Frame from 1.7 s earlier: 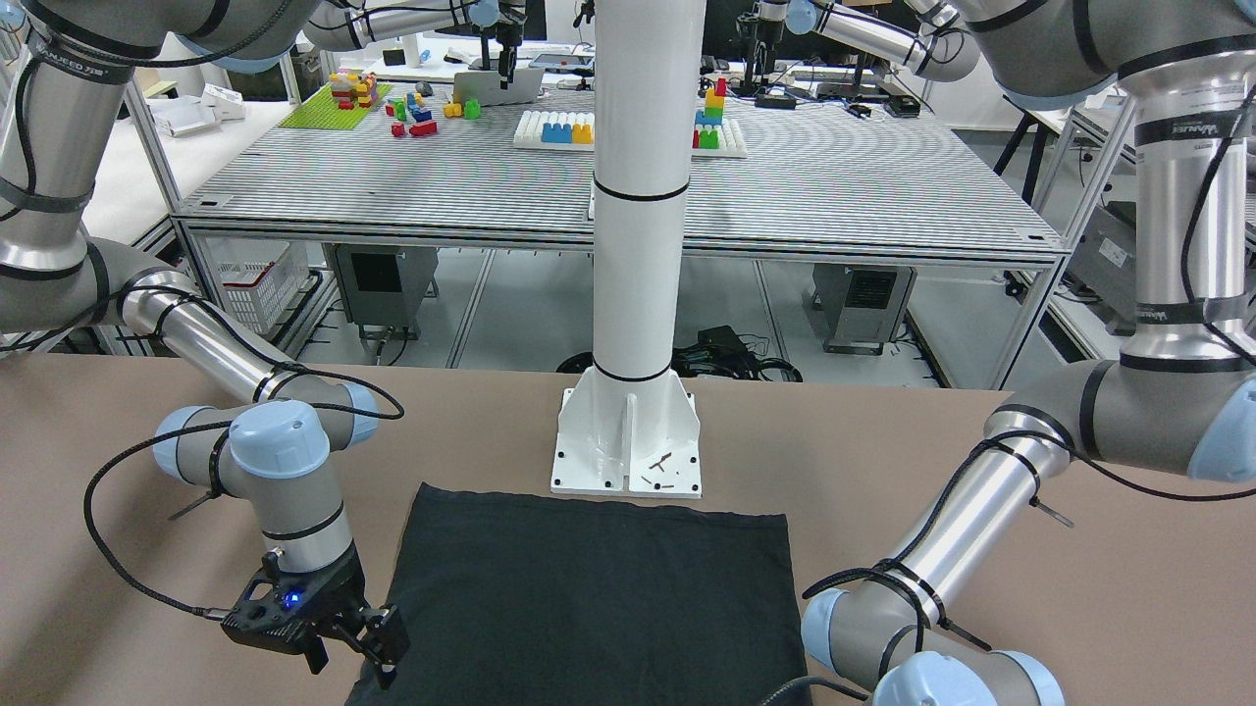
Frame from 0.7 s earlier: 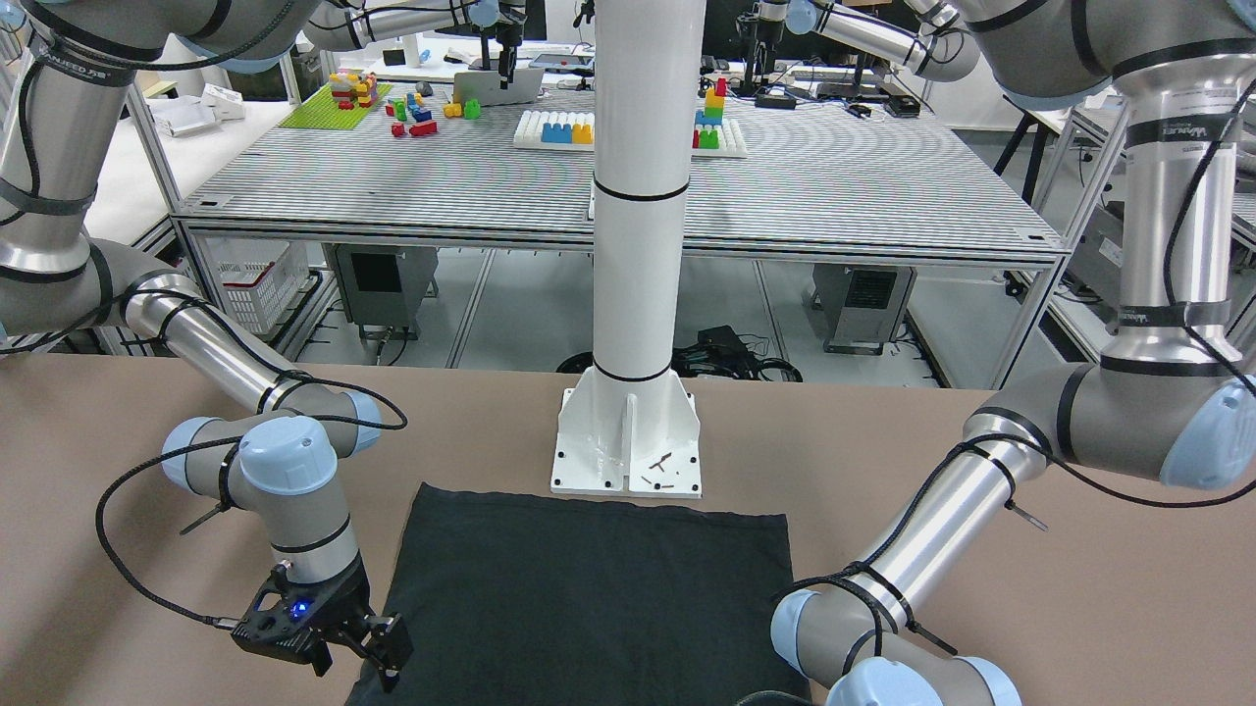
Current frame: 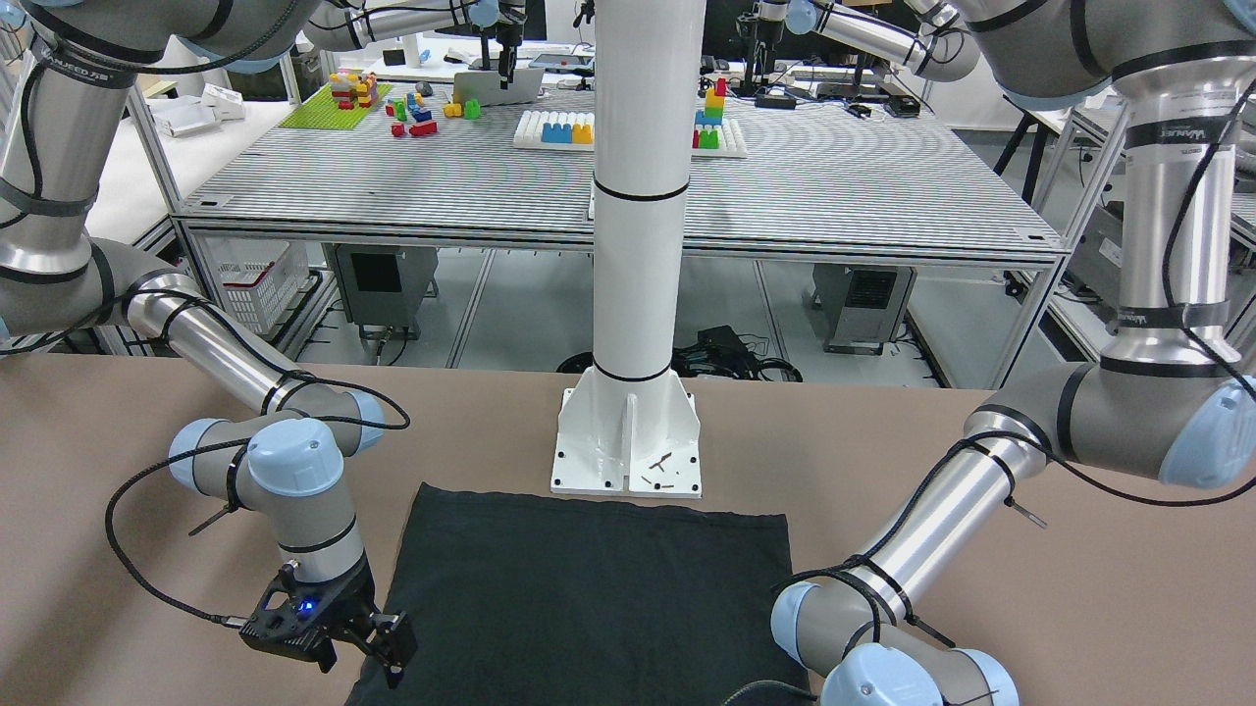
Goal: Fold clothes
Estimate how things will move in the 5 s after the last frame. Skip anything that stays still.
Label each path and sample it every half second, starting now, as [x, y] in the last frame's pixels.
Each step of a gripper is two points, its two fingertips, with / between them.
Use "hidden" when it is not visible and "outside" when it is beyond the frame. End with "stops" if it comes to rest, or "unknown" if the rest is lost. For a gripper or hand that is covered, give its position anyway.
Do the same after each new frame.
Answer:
left gripper: [326, 669]/[395, 684] [326, 669]/[395, 684] [326, 653]/[392, 670] [327, 633]/[389, 651] [328, 614]/[386, 633] [338, 571]/[390, 593] [352, 519]/[397, 545] [374, 508]/[407, 526] [396, 497]/[417, 508] [418, 485]/[427, 490] [423, 481]/[429, 484]
right gripper: outside outside outside outside [720, 645]/[785, 651] [723, 624]/[787, 630] [726, 594]/[789, 600] [732, 591]/[794, 599] [738, 588]/[798, 598] [743, 585]/[802, 596] [756, 546]/[807, 555]

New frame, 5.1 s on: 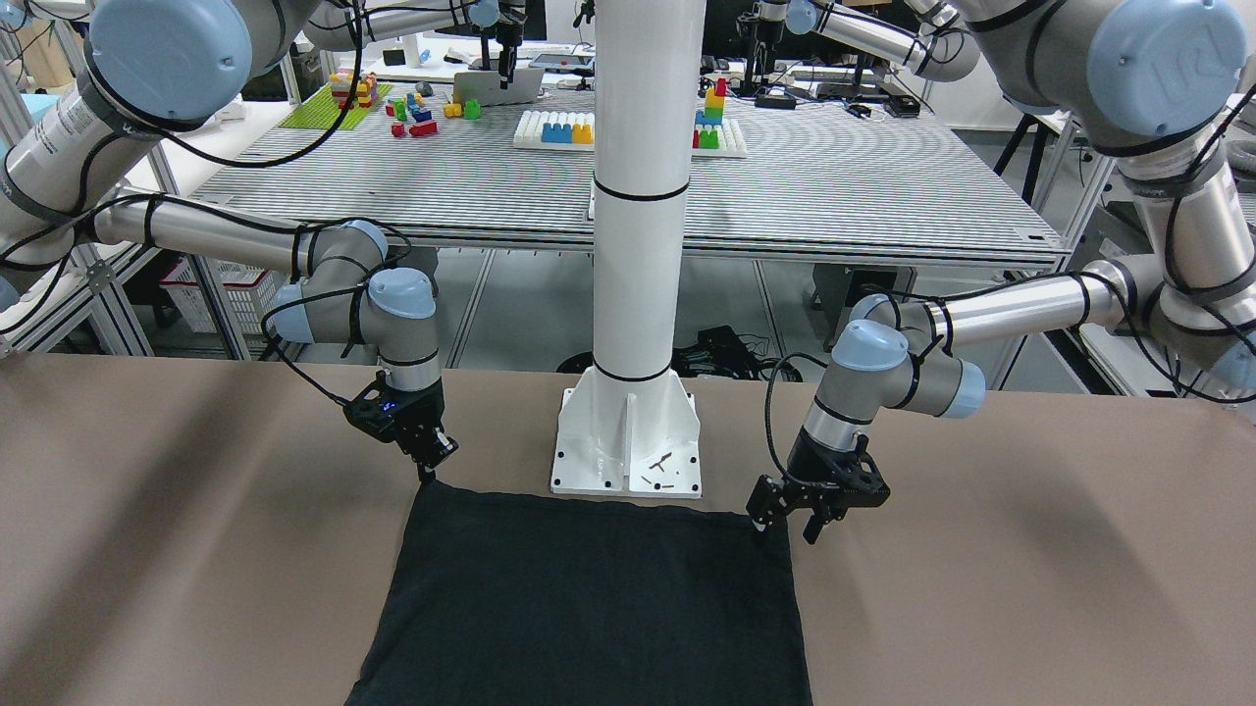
black cloth garment: [591, 612] [591, 612] [591, 612] [591, 612] [587, 607] [583, 603] [580, 608] [576, 636] [572, 664] [553, 675] [530, 684]
left gripper: [424, 481]/[430, 482] [425, 479]/[431, 481] [426, 479]/[432, 481] [426, 479]/[432, 481] [419, 469]/[425, 470] [412, 458]/[418, 459] [396, 471]/[402, 471] [350, 536]/[357, 536] [304, 601]/[311, 601] [267, 649]/[276, 647] [239, 684]/[249, 682]
right gripper: [760, 535]/[809, 543] [772, 524]/[799, 531] [777, 518]/[791, 523] [777, 516]/[784, 518] [773, 502]/[779, 504] [769, 486]/[775, 488] [775, 499]/[781, 501] [804, 575]/[812, 577] [833, 650]/[842, 652] [856, 684]/[867, 685] [873, 704]/[885, 704]

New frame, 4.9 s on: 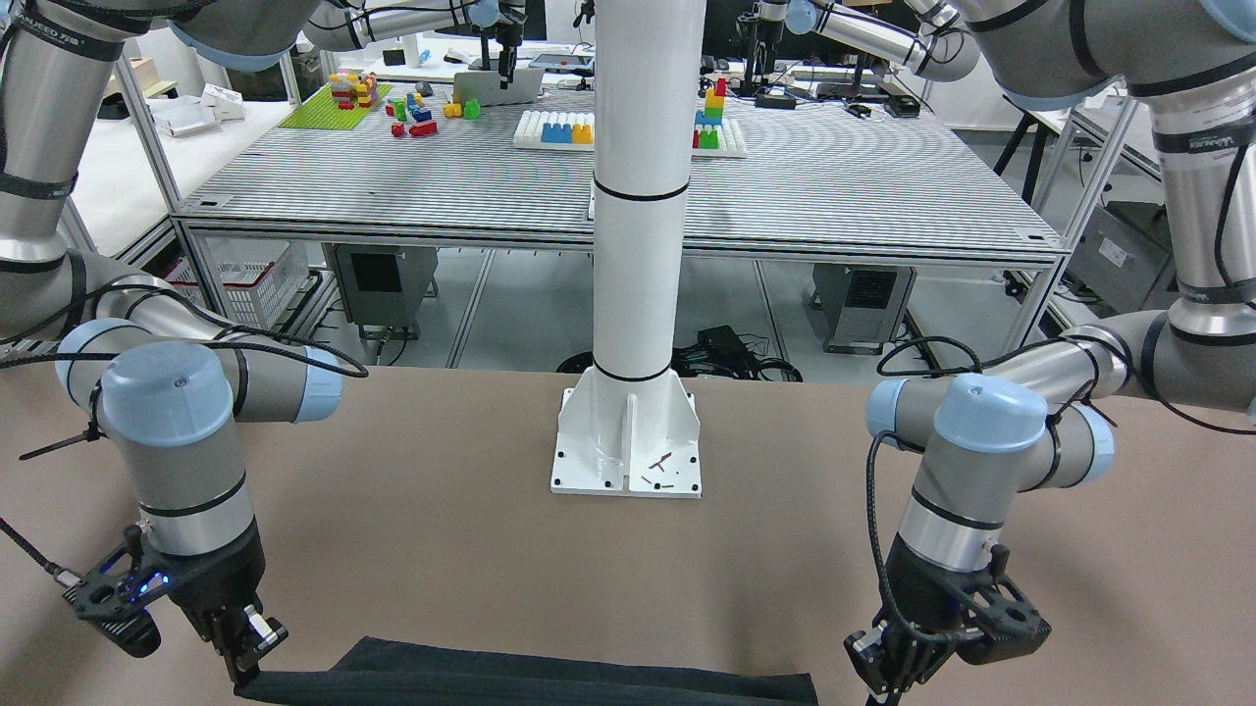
black cloth garment: [538, 682] [503, 692] [465, 700] [404, 702] [353, 704] hidden hidden hidden hidden hidden [475, 631]
left gripper: [239, 684]/[249, 682] outside outside outside outside outside [310, 704]/[346, 704] [323, 704]/[346, 704] [336, 704]/[347, 704] [380, 601]/[388, 598] [429, 483]/[435, 477]

